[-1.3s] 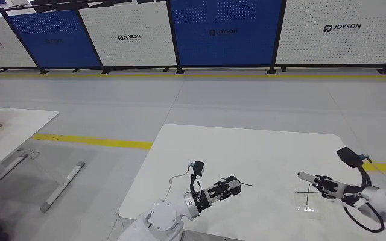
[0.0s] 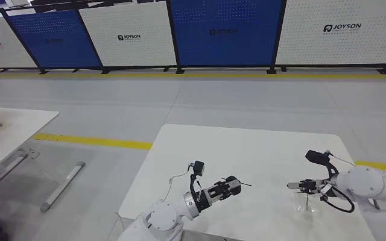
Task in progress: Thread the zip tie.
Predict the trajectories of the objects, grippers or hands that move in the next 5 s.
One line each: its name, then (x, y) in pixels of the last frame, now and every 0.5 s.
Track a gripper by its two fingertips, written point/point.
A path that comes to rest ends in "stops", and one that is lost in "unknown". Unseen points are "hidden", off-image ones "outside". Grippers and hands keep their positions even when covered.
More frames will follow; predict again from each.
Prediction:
black zip tie: (308, 196) (308, 196) (308, 196) (308, 196) (308, 196) (308, 196) (308, 196) (308, 196) (308, 196) (311, 194) (314, 191)
robot's right gripper: (288, 186)/(320, 194) (286, 185)/(318, 193) (290, 186)/(323, 196) (292, 187)/(324, 196) (299, 193)/(319, 199) (300, 194)/(316, 199) (298, 194)/(312, 198) (300, 196)/(310, 199) (305, 196)/(305, 196) (308, 196)/(309, 196) (313, 189)/(313, 190)

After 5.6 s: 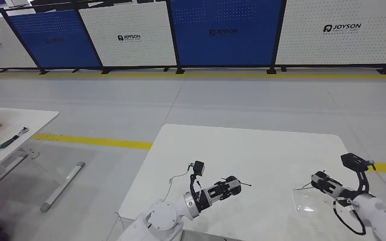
black zip tie: (236, 182) (236, 182) (236, 182) (236, 182) (239, 183) (246, 186) (248, 186) (248, 185) stops
black zip tie: (313, 180) (305, 187) (299, 190) (301, 187) (302, 186) (302, 187) (298, 188) (292, 190) (288, 192) (289, 190) (282, 188)
robot's left gripper: (241, 180)/(241, 180) (241, 180)/(241, 180) (241, 180)/(241, 180) (241, 180)/(241, 180) (241, 180)/(241, 180) (253, 187)/(253, 187) (253, 186)/(254, 186) (252, 181)/(252, 181) stops
robot's right gripper: (312, 176)/(312, 177) (303, 186)/(304, 186) (295, 186)/(295, 187) (295, 184)/(295, 184) (300, 182)/(300, 182) (300, 182)/(300, 182) (289, 185)/(289, 185) (285, 185)/(285, 185) (285, 188)/(285, 188) (290, 187)/(290, 187) (277, 184)/(277, 184)

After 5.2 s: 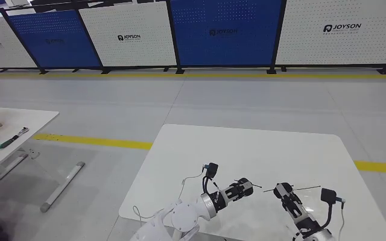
black zip tie: (278, 189) (278, 186) (277, 185) (277, 184) (277, 184) (279, 184) (283, 184) (286, 184) (283, 185) (281, 186) (277, 186)
robot's right gripper: (277, 184)/(277, 184) (277, 181)/(277, 181) (276, 180)/(276, 180) (277, 179)/(277, 180) (275, 179)/(275, 179) (275, 179)/(276, 179) (273, 179)/(273, 179) (286, 179)/(286, 179) (281, 180)/(281, 180) (278, 181)/(279, 181) (275, 182)/(275, 182)

